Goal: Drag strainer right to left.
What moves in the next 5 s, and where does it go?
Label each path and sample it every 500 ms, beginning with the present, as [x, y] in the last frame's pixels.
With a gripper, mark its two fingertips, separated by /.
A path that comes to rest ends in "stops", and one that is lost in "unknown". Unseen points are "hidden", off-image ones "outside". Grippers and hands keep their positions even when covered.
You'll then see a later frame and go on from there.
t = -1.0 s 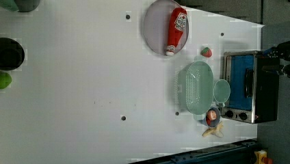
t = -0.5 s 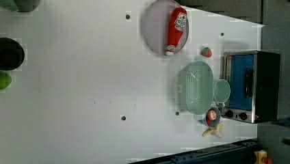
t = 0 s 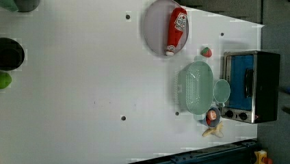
green oval strainer: [196, 88] [196, 88] [196, 88] [194, 88] [186, 87] [179, 86] [167, 92] [153, 89] [141, 86] [128, 87] [118, 88]
black robot gripper: outside [205, 87]/[214, 105] [191, 79]/[195, 97] [184, 76]/[185, 94] [176, 77]/[178, 95] [167, 78]/[170, 96] [156, 82]/[158, 102] [139, 78]/[139, 99] [126, 77]/[128, 99] [113, 77]/[115, 100] [100, 79]/[103, 102]

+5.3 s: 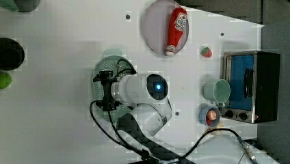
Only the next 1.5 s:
black robot gripper: [93, 80]/[96, 104] [98, 80]/[104, 104] [164, 63]/[169, 89] [242, 41]/[246, 69]

